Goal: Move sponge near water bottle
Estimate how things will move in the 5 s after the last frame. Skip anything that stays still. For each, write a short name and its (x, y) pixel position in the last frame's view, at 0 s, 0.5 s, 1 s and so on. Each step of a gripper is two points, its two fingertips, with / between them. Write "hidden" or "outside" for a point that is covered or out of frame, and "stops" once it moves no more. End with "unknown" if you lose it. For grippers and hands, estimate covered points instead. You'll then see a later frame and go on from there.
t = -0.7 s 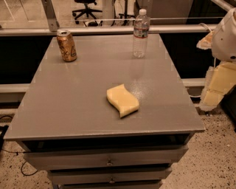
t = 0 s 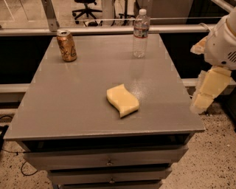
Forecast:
yellow sponge: (123, 100) (123, 100) (123, 100) (123, 99) (124, 96) (128, 85) (133, 74) (138, 66) (143, 61) (146, 57) (147, 58)
robot gripper with yellow fingers: (195, 110)/(192, 50) (163, 116)/(166, 64) (140, 118)/(142, 77) (125, 116)/(126, 88) (121, 109)/(123, 95) (127, 97)/(128, 83) (132, 85)/(133, 72) (138, 75)/(138, 62) (143, 70)/(143, 58) (145, 66)/(145, 54) (145, 66)/(146, 55)

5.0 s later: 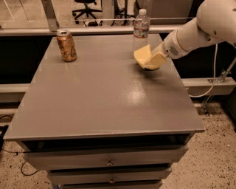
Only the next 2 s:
robot gripper with yellow fingers: (145, 66)/(146, 55) (146, 64)/(147, 53) (146, 66)/(150, 49) (147, 70)/(154, 46) (152, 72)/(160, 47)

